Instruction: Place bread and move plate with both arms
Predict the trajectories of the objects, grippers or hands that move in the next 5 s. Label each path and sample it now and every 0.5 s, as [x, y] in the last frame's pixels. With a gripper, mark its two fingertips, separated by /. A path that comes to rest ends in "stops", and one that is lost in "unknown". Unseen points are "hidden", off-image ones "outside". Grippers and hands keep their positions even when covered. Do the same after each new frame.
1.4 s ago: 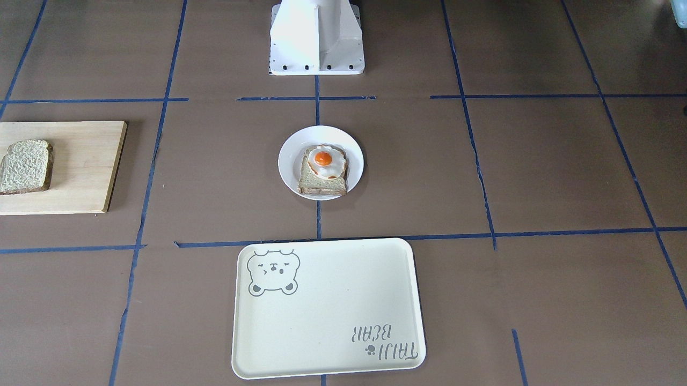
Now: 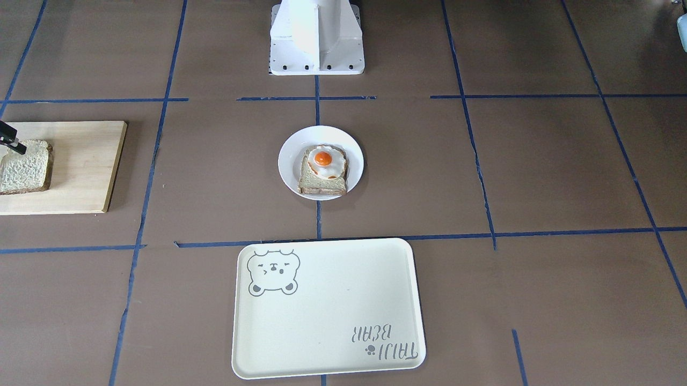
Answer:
plain bread slice: [25, 166] [27, 166] [29, 166] [31, 165] [38, 163] [49, 163] [69, 165] [168, 167] [279, 168] [324, 158] [330, 156]
left gripper: [25, 151]/[14, 158] [21, 154]/[13, 159] [18, 156]/[13, 160] [14, 159]/[12, 162] [16, 155]/[14, 159] [24, 151]/[22, 156] [47, 148]/[44, 153] [148, 149]/[146, 154] [261, 150]/[258, 155] [309, 139]/[306, 144] [315, 139]/[310, 145]

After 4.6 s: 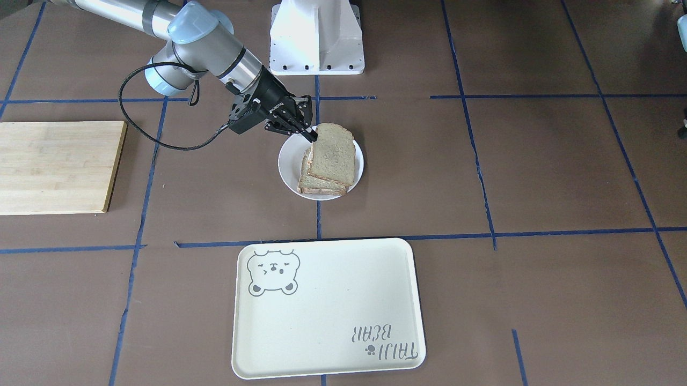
left gripper: [317, 136]/[313, 142] [315, 140]/[309, 145] [312, 144]/[305, 149] [290, 156]/[282, 158] [248, 177]/[241, 172] [187, 191]/[180, 181] [91, 187]/[86, 176] outside outside outside outside
right gripper: outside outside outside outside outside outside [614, 148]/[656, 162] [534, 145]/[567, 159] [462, 141]/[490, 155] [391, 135]/[416, 149] [356, 137]/[378, 150]

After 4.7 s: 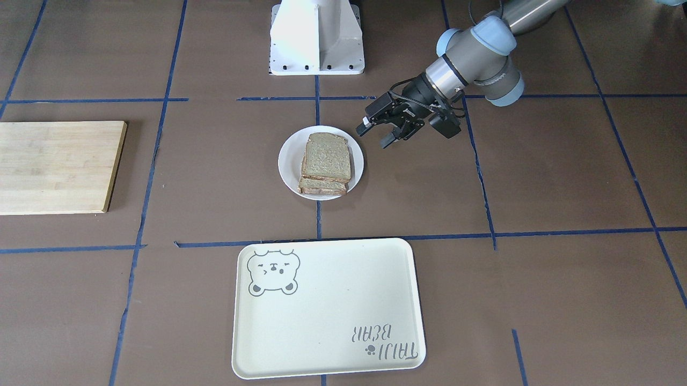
plain bread slice: [326, 157] [326, 157] [326, 157] [325, 157] [324, 158] [324, 158] [324, 157] [322, 157] [321, 157] [322, 173] [326, 217]
white round plate: [321, 163] [321, 163] [321, 163] [320, 163] [320, 163] [320, 163] [319, 163] [317, 162] [315, 161] [315, 177] [321, 220]
bread slice with fried egg: [323, 170] [323, 170] [323, 171] [322, 171] [322, 172] [322, 172] [322, 172] [321, 172] [320, 172] [321, 189] [327, 233]
right gripper: [359, 133]/[382, 147] [353, 140]/[375, 152] [348, 147]/[368, 158] [351, 152]/[363, 159] [353, 156]/[358, 160] [351, 158]/[355, 161] [350, 158]/[353, 161] [348, 155]/[351, 159] [347, 153]/[350, 157] [348, 165]/[350, 169] [351, 203]/[354, 207]

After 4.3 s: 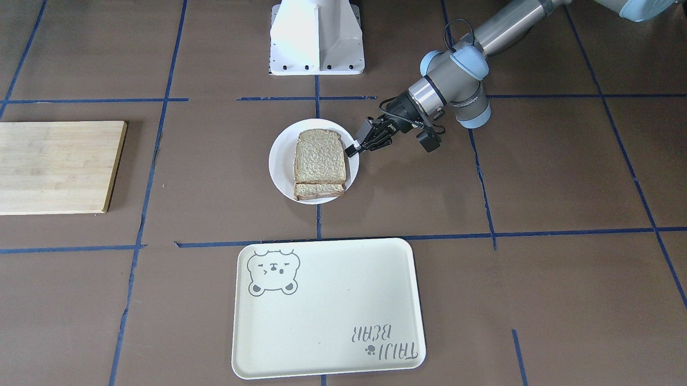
plain bread slice: [320, 157] [324, 200] [329, 244] [334, 288] stops
white round plate: [313, 161] [319, 204] [324, 248] [329, 291] [330, 295] stops
bread slice with fried egg: [319, 173] [325, 217] [331, 261] [338, 305] [338, 309] stops
right gripper: [347, 151]/[349, 155] [350, 189]/[352, 193] [353, 226]/[356, 230] [356, 264]/[359, 268] [358, 269]/[362, 273] [361, 273]/[365, 276] [378, 263]/[383, 264] [415, 236]/[421, 232] [452, 209]/[459, 201] [523, 184]/[529, 175] [620, 159]/[626, 152]

